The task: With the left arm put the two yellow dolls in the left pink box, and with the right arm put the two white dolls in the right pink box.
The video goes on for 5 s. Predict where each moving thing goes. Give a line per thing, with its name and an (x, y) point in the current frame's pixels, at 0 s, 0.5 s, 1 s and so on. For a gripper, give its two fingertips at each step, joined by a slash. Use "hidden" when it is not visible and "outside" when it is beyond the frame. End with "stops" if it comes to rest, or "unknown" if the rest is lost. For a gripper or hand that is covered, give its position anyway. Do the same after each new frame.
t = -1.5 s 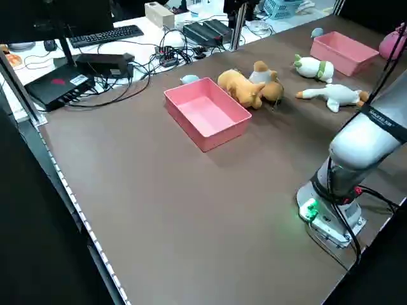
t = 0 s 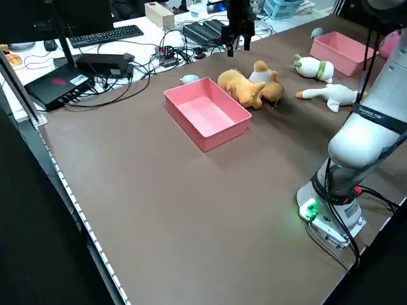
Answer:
yellow plush doll with white belly: (266, 83) (266, 83) (266, 83) (266, 83) (266, 84) (269, 75) (256, 79) (234, 91) (211, 103) (206, 107) (203, 110)
white and green plush doll: (314, 68) (314, 68) (314, 68) (313, 69) (313, 68) (324, 50) hidden hidden hidden hidden hidden
left gripper: (230, 57)/(247, 50) (239, 61)/(254, 54) (248, 65)/(261, 58) (256, 70)/(268, 62) (259, 76)/(266, 70) (262, 67)/(267, 63) (248, 70)/(253, 66) (226, 80)/(231, 77) (204, 91)/(210, 87) (202, 86)/(212, 82) (203, 79)/(217, 75)
right gripper: outside outside outside (312, 67)/(317, 60) (310, 65)/(315, 61) (322, 46)/(326, 43) (333, 39)/(338, 37) (342, 43)/(346, 40) (350, 47)/(354, 44) outside outside

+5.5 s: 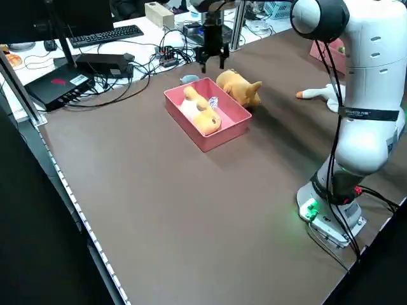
yellow plush doll with pointed ears: (239, 88) (239, 89) (239, 89) (238, 88) (235, 83) (232, 77) (229, 77) (225, 84) (220, 91) stops
white plush goose: (335, 96) (334, 96) (334, 96) (334, 93) (336, 73) (338, 53) (339, 42) (338, 44) (338, 46) stops
left gripper: (203, 72)/(222, 69) (211, 75)/(228, 71) (219, 78)/(234, 74) (224, 79)/(238, 74) (223, 71)/(234, 67) (221, 63)/(229, 61) (219, 61)/(226, 60) (217, 68)/(223, 68) (214, 74)/(221, 76) stops
right gripper: outside outside outside (336, 91)/(342, 84) (338, 70)/(343, 65) (340, 50)/(344, 46) (341, 39)/(346, 36) (342, 42)/(346, 39) (342, 44)/(347, 42) (340, 46)/(348, 41) outside

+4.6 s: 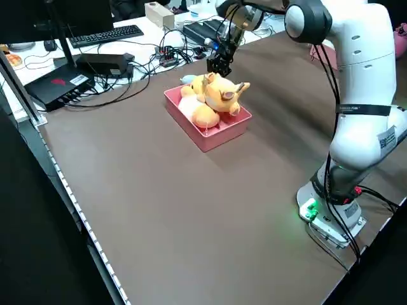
white plush goose: (336, 47) (335, 46) (334, 45) (333, 44) (332, 43) stops
left gripper: (214, 76)/(222, 78) (212, 73)/(223, 76) (210, 70)/(223, 75) (207, 67)/(224, 73) (207, 64)/(223, 68) (208, 59)/(224, 60) (212, 41)/(230, 41) (219, 29)/(237, 27) (229, 29)/(246, 23) (235, 26)/(251, 18) (230, 19)/(247, 11)

